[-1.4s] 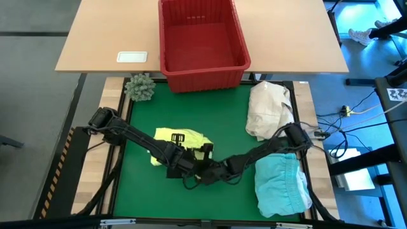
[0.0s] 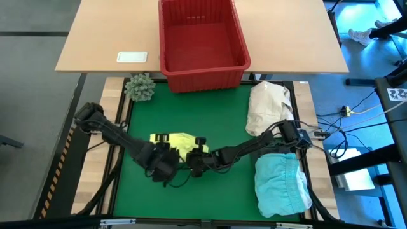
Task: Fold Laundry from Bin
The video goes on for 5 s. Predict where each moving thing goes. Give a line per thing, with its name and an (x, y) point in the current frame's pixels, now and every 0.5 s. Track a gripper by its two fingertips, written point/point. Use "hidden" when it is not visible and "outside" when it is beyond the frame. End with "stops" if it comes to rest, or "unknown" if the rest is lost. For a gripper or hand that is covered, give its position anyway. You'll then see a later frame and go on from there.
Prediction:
yellow cloth: (179, 148) (181, 120) (183, 92) (188, 65) (201, 41) (205, 38) (205, 51) (204, 65) (199, 87) (191, 105) (191, 100)
red plastic bin: (203, 41) (203, 41) (203, 41) (203, 41) (203, 41) (203, 42) (203, 45) (204, 48) (204, 59) (203, 73) (202, 73)
robot's left gripper: (170, 151)/(170, 159) (156, 153)/(158, 162) (159, 148)/(162, 157) (162, 142)/(165, 151) (164, 141)/(167, 149) (166, 131)/(170, 139) (168, 121)/(170, 124) (171, 85)/(171, 86) (174, 71)/(174, 72) (170, 80)/(171, 80) (168, 80)/(168, 81)
robot's right gripper: (187, 153)/(188, 152) (186, 143)/(186, 142) (187, 94)/(187, 92) (198, 43)/(199, 41) (214, 15)/(215, 14) (215, 18)/(217, 16) (213, 34)/(214, 33) (208, 54)/(209, 52) (202, 84)/(202, 82) (194, 110)/(194, 109) (192, 105)/(192, 103)

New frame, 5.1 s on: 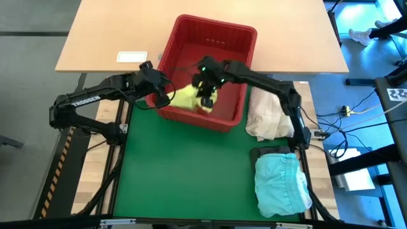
yellow cloth: (191, 99) (195, 94) (200, 88) (202, 83) (198, 78) (197, 75) (198, 76) (201, 81) (203, 87) (202, 89) (201, 90)
robot's left gripper: (167, 80)/(167, 81) (167, 80)/(168, 81) (168, 78)/(169, 79) (169, 78)/(169, 79) (179, 73)/(180, 79) (185, 73)/(188, 83) (186, 75)/(189, 86) (183, 76)/(185, 80) (176, 74)/(176, 75) (176, 84)/(176, 85) (175, 86)/(175, 87)
robot's right gripper: (194, 98)/(194, 97) (197, 88)/(197, 87) (206, 66)/(207, 64) (210, 90)/(210, 88) (203, 69)/(203, 67) (205, 66)/(206, 64) (206, 65)/(206, 63) (213, 71)/(213, 69) (220, 85)/(220, 83) (218, 96)/(218, 92) (217, 92)/(218, 87)

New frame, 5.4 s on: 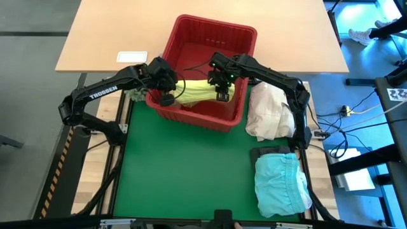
yellow cloth: (200, 92) (193, 99) (188, 100) (187, 99) (192, 101) (196, 104) (196, 101) (197, 97) (198, 94) stops
robot's left gripper: (175, 86)/(175, 86) (175, 86)/(175, 86) (175, 84)/(175, 84) (175, 83)/(175, 83) (171, 86)/(171, 87) (172, 94)/(172, 95) (176, 89)/(176, 89) (175, 75)/(176, 79) (171, 64)/(173, 70) (175, 86)/(175, 93) (181, 113)/(180, 120)
robot's right gripper: (216, 91)/(217, 86) (214, 94)/(214, 87) (205, 106)/(206, 95) (205, 105)/(205, 95) (212, 100)/(212, 99) (217, 102)/(217, 102) (216, 95)/(216, 95) (218, 84)/(220, 80) (219, 73)/(221, 65) (234, 89)/(234, 82) (244, 138)/(243, 132)

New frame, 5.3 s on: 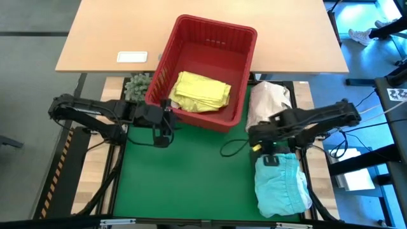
turquoise shorts: (282, 184) (282, 184) (279, 188) (269, 187) (254, 184) (239, 181) (233, 180) (233, 180) (226, 186) (218, 192) (218, 192)
dark gray garment: (275, 176) (275, 176) (273, 178) (265, 177) (252, 176) (239, 175) (234, 175) (234, 175) (228, 181) (222, 186) (222, 186)
robot's left gripper: (183, 121)/(182, 128) (185, 121)/(185, 128) (186, 121)/(186, 128) (186, 121)/(186, 128) (186, 121)/(186, 128) (187, 125)/(187, 132) (195, 143)/(193, 149) (205, 164)/(202, 171) (203, 170)/(201, 177) (203, 167)/(200, 174) (202, 162)/(200, 169)
robot's right gripper: (259, 154)/(259, 150) (279, 176)/(279, 176) (282, 183)/(282, 183) (266, 186)/(266, 186) (232, 177)/(232, 177) (240, 176)/(240, 176) (249, 158)/(249, 158) (252, 151)/(252, 151) (255, 164)/(255, 164) (246, 164)/(246, 164) (252, 179)/(252, 179)

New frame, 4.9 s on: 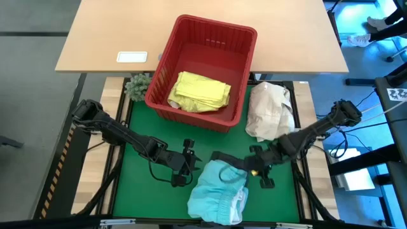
turquoise shorts: (218, 192) (218, 192) (213, 188) (209, 184) stops
dark gray garment: (222, 186) (221, 186) (212, 181) (205, 177) stops
robot's left gripper: (201, 163)/(200, 170) (202, 161)/(201, 168) (191, 155)/(190, 162) (182, 161)/(180, 168) (181, 152)/(180, 158) (183, 146)/(183, 148) (181, 160)/(181, 161) (178, 166)/(178, 167) (177, 155)/(176, 157) (188, 184)/(187, 186) (196, 192)/(190, 199)
robot's right gripper: (252, 174)/(252, 174) (244, 188)/(244, 188) (225, 172)/(225, 172) (219, 154)/(219, 154) (235, 158)/(235, 158) (235, 199)/(235, 199) (228, 184)/(228, 184) (231, 170)/(231, 169) (233, 163)/(233, 163) (226, 162)/(226, 162) (223, 161)/(223, 161)

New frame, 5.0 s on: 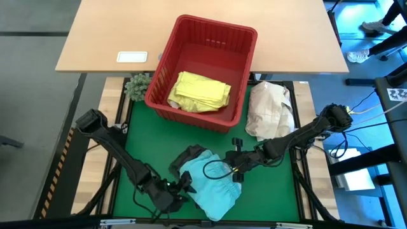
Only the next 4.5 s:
turquoise shorts: (211, 184) (211, 183) (211, 183) (211, 182) (214, 172) (210, 149) (208, 85) (205, 80) (201, 92) (198, 105)
robot's left gripper: (196, 192)/(190, 199) (201, 187)/(194, 195) (210, 175)/(204, 184) (210, 174)/(208, 178) (214, 169)/(214, 170) (214, 148)/(214, 149) (198, 75)/(198, 75) (198, 63)/(198, 63) (199, 81)/(199, 82) (193, 91)/(193, 97)
robot's right gripper: (223, 161)/(223, 161) (219, 163)/(219, 163) (214, 170)/(214, 170) (214, 170)/(214, 170) (219, 158)/(219, 158) (229, 144)/(229, 144) (234, 139)/(234, 139) (234, 138)/(234, 138) stops

